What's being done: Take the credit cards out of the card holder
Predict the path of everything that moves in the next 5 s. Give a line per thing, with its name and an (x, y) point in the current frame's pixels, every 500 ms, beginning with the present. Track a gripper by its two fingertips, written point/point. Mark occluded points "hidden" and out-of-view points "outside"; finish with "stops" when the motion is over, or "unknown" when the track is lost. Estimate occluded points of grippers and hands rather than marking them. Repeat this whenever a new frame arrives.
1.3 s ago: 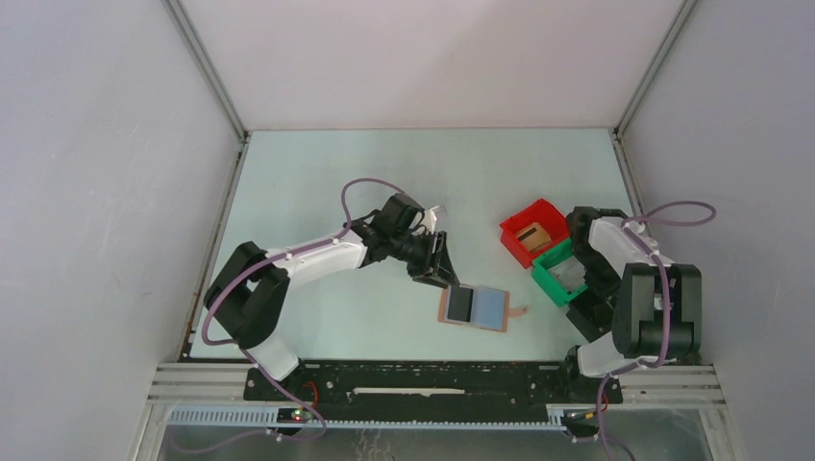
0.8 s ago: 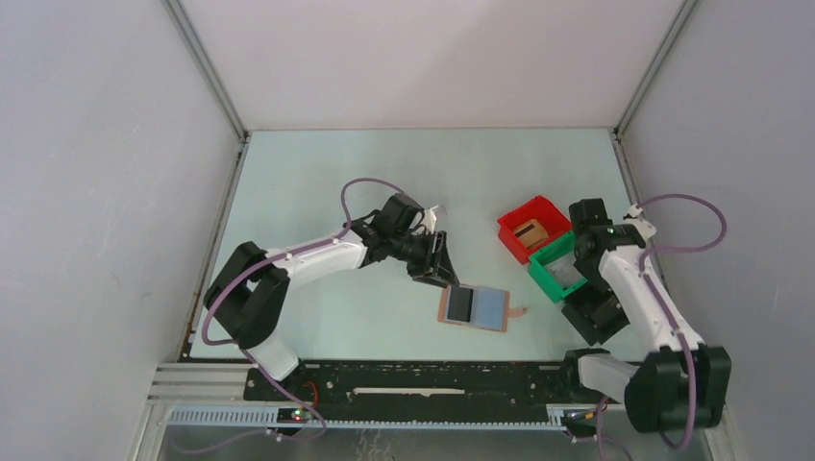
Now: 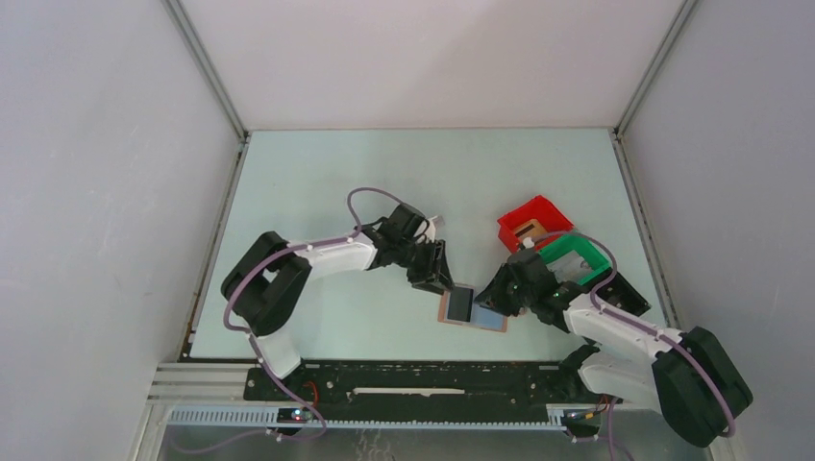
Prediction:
black credit card: (460, 304) (460, 304) (460, 304) (460, 304) (462, 304) (465, 305) (471, 307) (481, 307) (506, 283) (550, 264) (588, 281)
robot's left gripper: (445, 292)/(455, 290) (446, 303)/(455, 301) (447, 305)/(453, 304) (450, 302)/(456, 301) (453, 306)/(459, 305) (454, 307)/(459, 306) (455, 307)/(460, 306) (454, 306)/(460, 305) (444, 299)/(450, 298) (443, 270)/(450, 270) (439, 273)/(446, 273)
robot's right gripper: (475, 300)/(479, 303) (470, 300)/(473, 302) (471, 303)/(474, 305) (471, 303)/(474, 305) (471, 303)/(474, 305) (474, 306)/(474, 306) (481, 307)/(481, 307) (490, 305)/(490, 305) (511, 283)/(511, 283) (566, 245)/(566, 245) (608, 268)/(608, 268)

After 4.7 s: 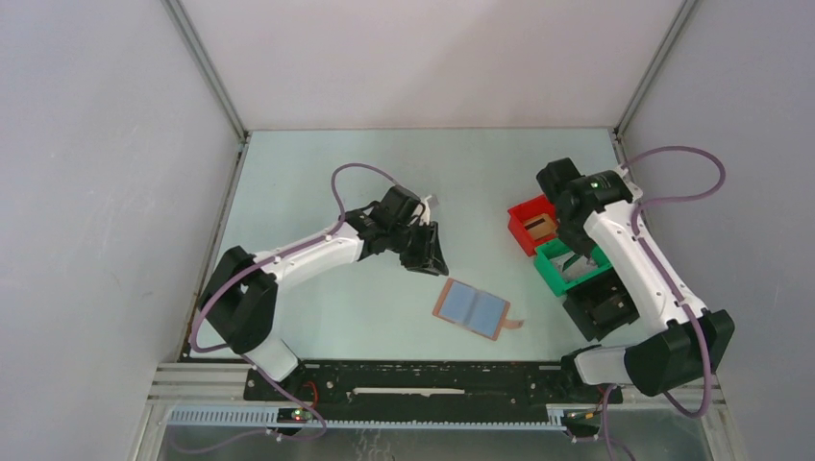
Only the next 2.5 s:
black credit card: (572, 262) (602, 296) hidden (610, 307) (610, 307) hidden
robot's left gripper: (440, 272)/(446, 271) (438, 275)/(445, 275) (439, 276)/(446, 276) (437, 277)/(444, 277) (390, 221)/(400, 220) (291, 196)/(316, 190)
robot's right gripper: (584, 250)/(584, 250) (619, 289)/(619, 289) (615, 298)/(615, 298) (610, 286)/(613, 289) (570, 219)/(582, 224) (497, 219)/(523, 210)

